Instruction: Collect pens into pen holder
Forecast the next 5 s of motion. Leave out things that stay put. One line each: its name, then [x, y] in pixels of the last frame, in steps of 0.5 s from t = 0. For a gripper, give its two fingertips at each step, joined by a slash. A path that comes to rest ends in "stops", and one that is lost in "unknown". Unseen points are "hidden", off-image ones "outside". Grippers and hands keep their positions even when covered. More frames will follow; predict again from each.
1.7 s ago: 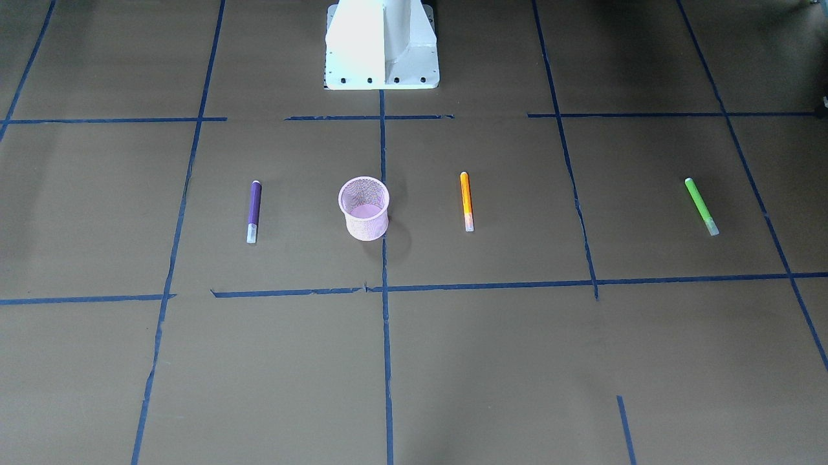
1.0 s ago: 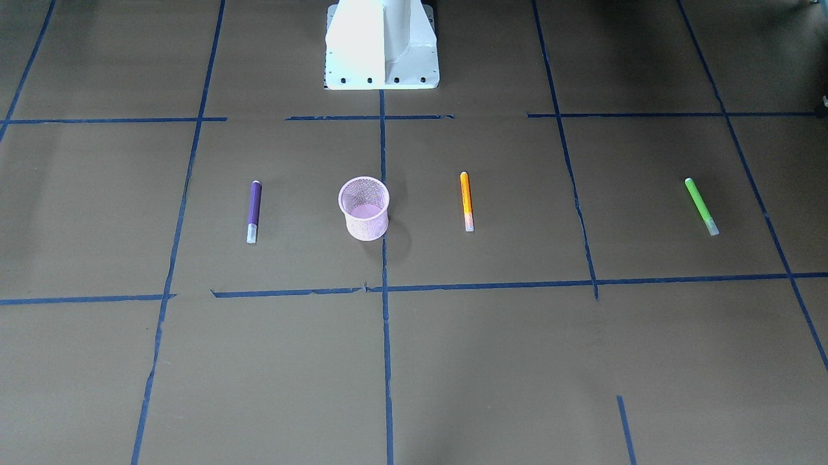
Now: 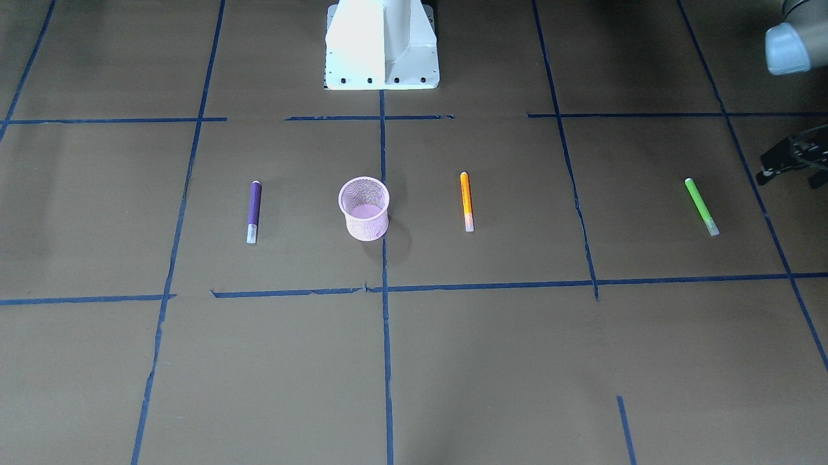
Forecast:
green pen: [701, 207] [701, 207] [701, 207] [701, 207] [693, 209] [685, 211] [664, 214] [615, 221] [535, 216] [453, 210] [372, 204]
robot's left gripper: [810, 185]/[761, 181] [758, 210]/[717, 213] [732, 216]/[695, 220] [723, 217]/[693, 219] [715, 218]/[697, 220] [703, 220]/[695, 220] [670, 231]/[661, 229] [590, 235]/[580, 231] [435, 206]/[425, 202] [363, 208]/[353, 205] [367, 222]/[357, 220]

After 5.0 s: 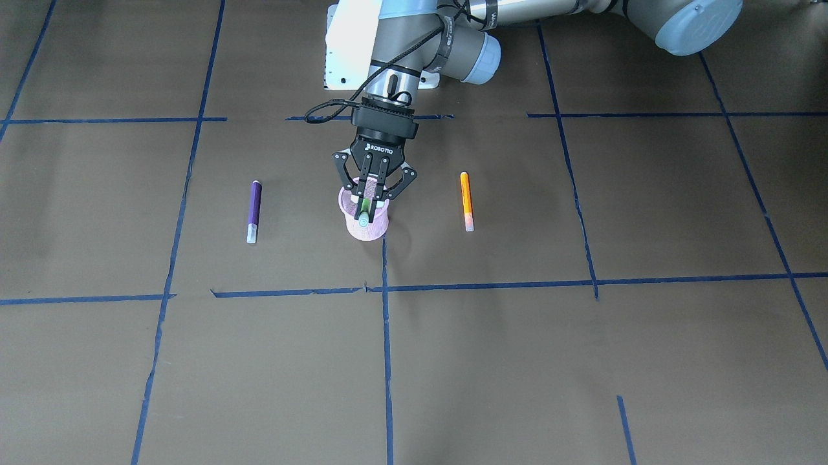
robot's left gripper: [367, 223]/[358, 221] [362, 213]/[352, 210] [369, 200]/[331, 189] [429, 191]/[376, 181] [508, 185]/[453, 176] [521, 185]/[467, 176] [521, 184]/[467, 174] [521, 183]/[467, 174] [521, 183]/[466, 173] [523, 182]/[469, 172] [553, 190]/[499, 181]

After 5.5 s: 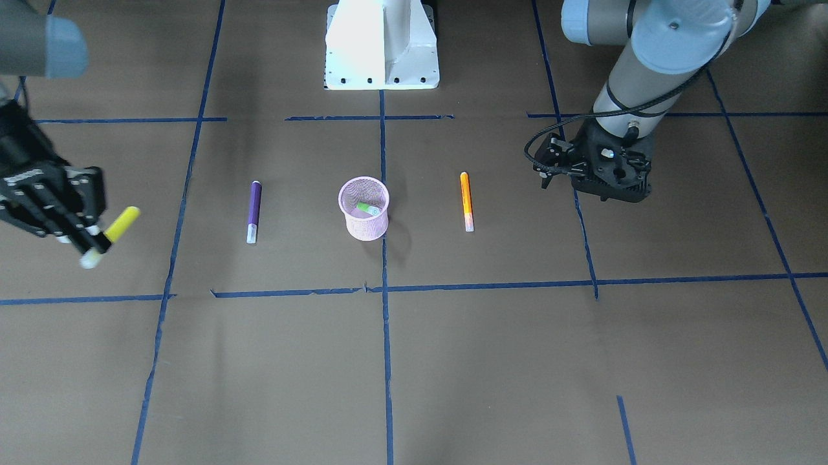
yellow pen: [110, 236] [194, 220] [279, 205] [339, 193] [347, 192] [356, 200] [364, 211] stops
robot's left gripper: [598, 197]/[544, 186] [604, 198]/[551, 186] [602, 198]/[549, 187] [602, 199]/[549, 188] [601, 199]/[549, 188] [594, 196]/[541, 188] [550, 189]/[501, 185] [512, 206]/[468, 205] [494, 216]/[460, 217] [489, 215]/[458, 215] [483, 214]/[460, 215]
robot's right gripper: [108, 252]/[97, 256] [253, 241]/[243, 244] [326, 209]/[317, 211] [347, 193]/[337, 195] [352, 194]/[342, 195] [374, 186]/[332, 194] [346, 193]/[294, 198] [276, 201]/[220, 208] [203, 206]/[145, 216] [190, 205]/[133, 215] [186, 206]/[130, 215]

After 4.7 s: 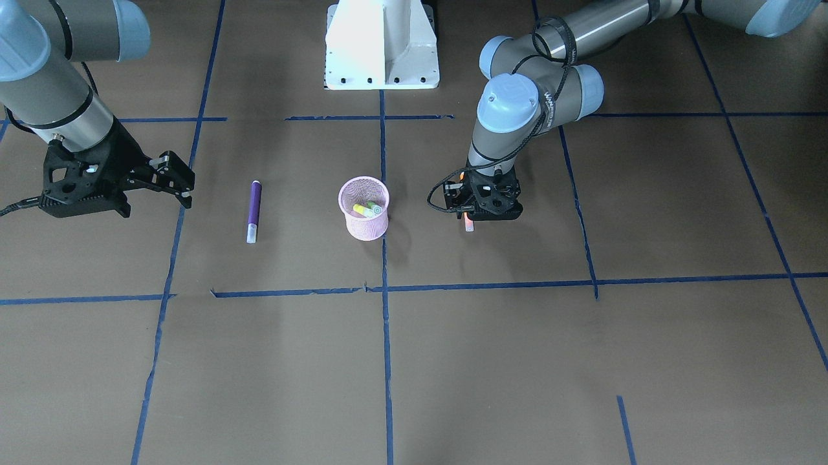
orange pen: [467, 201] [467, 201] [467, 201] [467, 199] [441, 201] [414, 204] [388, 207] [378, 208] [368, 210] stops
robot's left gripper: [488, 215]/[458, 215] [481, 214]/[460, 214] [475, 214]/[464, 214] [471, 213]/[463, 212] [469, 221]/[459, 221] [419, 217]/[409, 217] [389, 215]/[380, 215] [385, 213]/[375, 214] [384, 203]/[361, 204] [396, 174]/[345, 170] [466, 164]/[415, 161]
robot's right gripper: [188, 205]/[131, 215] [186, 206]/[129, 215] [186, 206]/[129, 215] [186, 206]/[129, 215] [184, 207]/[127, 216] [184, 208]/[127, 216] [185, 207]/[128, 216] [185, 207]/[128, 216] [185, 207]/[128, 216] [192, 210]/[135, 218] [225, 211]/[172, 215]

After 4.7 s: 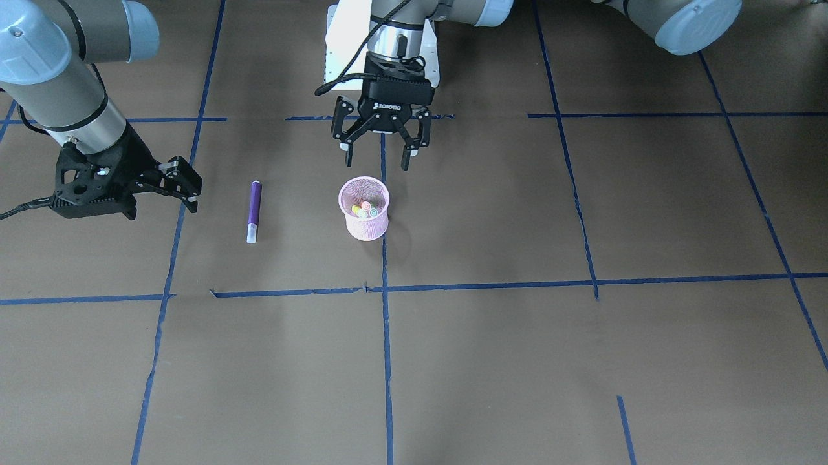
purple pen: [254, 212] [254, 212] [254, 212] [254, 212] [255, 210] [256, 209] [258, 206] [269, 202] [302, 197] [335, 193] [351, 197]
robot's left gripper: [418, 168]/[367, 165] [483, 164]/[432, 159] [489, 164]/[439, 159] [489, 164]/[438, 159] [489, 164]/[438, 158] [488, 163]/[438, 158] [489, 165]/[438, 159] stops
robot's right gripper: [201, 210]/[145, 216] [238, 217]/[189, 219] [259, 230]/[218, 233] [265, 226]/[231, 229] [264, 224]/[241, 226] [260, 222]/[252, 223] [261, 216]/[251, 218] [289, 203]/[277, 204] [336, 197]/[325, 198] [349, 194]/[339, 194] [351, 198]/[342, 198]

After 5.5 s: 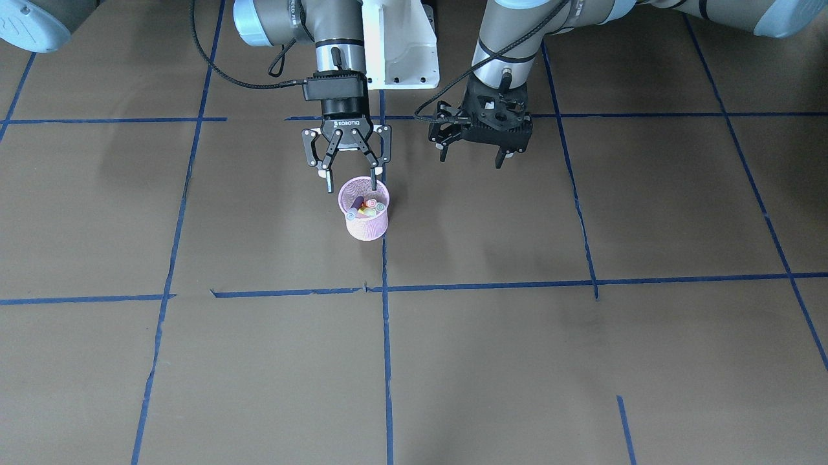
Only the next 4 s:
robot's left gripper: [494, 166]/[444, 160] [498, 167]/[448, 161] [550, 179]/[498, 172] [677, 208]/[619, 195] [820, 216]/[758, 200] outside outside stops
robot's right gripper: [372, 191]/[334, 194] [371, 187]/[319, 191] [306, 188]/[250, 191] [161, 202]/[95, 215] outside outside outside stops

